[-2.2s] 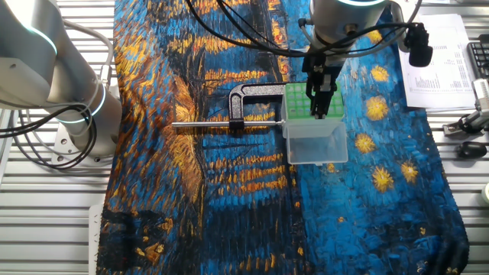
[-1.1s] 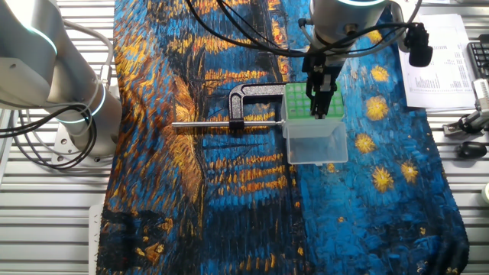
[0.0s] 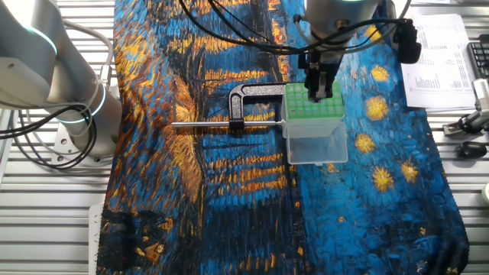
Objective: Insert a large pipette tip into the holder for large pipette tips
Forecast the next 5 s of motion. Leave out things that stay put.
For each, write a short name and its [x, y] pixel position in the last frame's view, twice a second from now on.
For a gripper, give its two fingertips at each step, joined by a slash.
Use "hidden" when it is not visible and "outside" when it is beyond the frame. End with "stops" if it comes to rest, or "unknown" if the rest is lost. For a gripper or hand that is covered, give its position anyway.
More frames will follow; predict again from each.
gripper: [313, 89]/[313, 100] [318, 85]/[318, 85] [326, 79]/[326, 79] [324, 79]/[324, 79] [324, 79]/[324, 79] [325, 79]/[325, 79] [326, 69]/[326, 69] [318, 43]/[318, 43] [317, 41]/[317, 41] [315, 33]/[315, 33] [311, 33]/[312, 39]

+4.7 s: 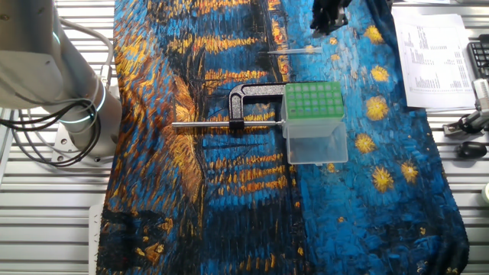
gripper: [312, 30]/[314, 35] [311, 34]/[312, 40] [312, 34]/[312, 40] [310, 29]/[311, 35] [303, 20]/[305, 31] [303, 20]/[304, 31] [304, 25]/[305, 36] [302, 32]/[303, 43] [302, 34]/[303, 45] [307, 39]/[307, 50] [307, 41]/[307, 48]

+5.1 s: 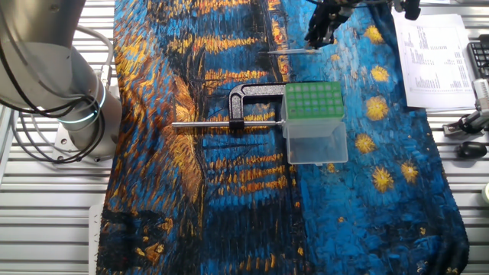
large clear pipette tip: [296, 51] [296, 51] [296, 51] [296, 51] [296, 51] [296, 51] [296, 51] [296, 50] [297, 48] [302, 39] [313, 24]
gripper: [308, 41]/[308, 48] [311, 43]/[311, 52] [315, 42]/[316, 54] [315, 46]/[315, 52] [316, 46]/[316, 52] [316, 47]/[317, 53] [316, 47]/[317, 53] [317, 47]/[317, 53] [317, 47]/[317, 50] [321, 34]/[322, 37] [333, 17]/[334, 20]

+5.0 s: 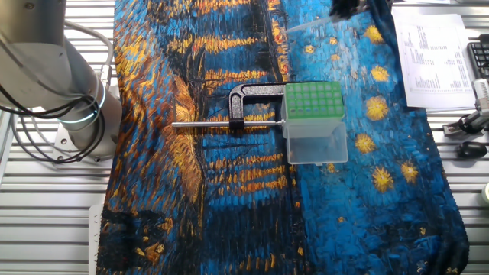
large clear pipette tip: [313, 24] [319, 18] [325, 19] [333, 21] [337, 21] [338, 21] [338, 21] [339, 21] [341, 26] [341, 42] [339, 49]
gripper: [334, 16]/[335, 20] [343, 4]/[345, 7] [343, 1]/[346, 4] [344, 1]/[347, 3] [343, 1]/[347, 2] [342, 2]/[346, 3] [340, 4]/[344, 5] [342, 2]/[346, 3] [339, 9]/[343, 9] [337, 23]/[342, 23] [336, 25]/[340, 25]

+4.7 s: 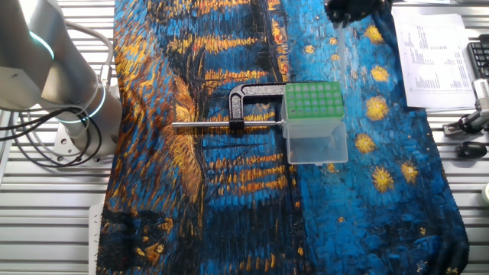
large clear pipette tip: [341, 50] [338, 48] [336, 48] [333, 48] [329, 46] [327, 46] [326, 48] [325, 49] [322, 52] [322, 57] [322, 63]
gripper: [337, 26]/[341, 26] [333, 21]/[338, 21] [329, 21]/[333, 21] [329, 21]/[333, 21] [327, 18]/[332, 18] [323, 19]/[328, 18] [321, 21]/[325, 20] [320, 21]/[325, 21] [318, 23]/[323, 23] [319, 28]/[324, 27] [316, 32]/[321, 31]

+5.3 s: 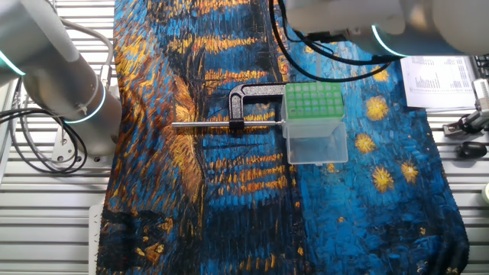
large clear pipette tip: [319, 65] [321, 66] [322, 67] [323, 69] [323, 72] [322, 76] [320, 79] [320, 84] [319, 88] hidden hidden
gripper: [315, 31]/[320, 31] [316, 31]/[321, 30] [319, 29]/[324, 28] [320, 32]/[324, 31] [319, 33]/[323, 32] [317, 34]/[322, 33] [317, 35]/[321, 34] [316, 37]/[321, 36] [315, 41]/[320, 40] stops

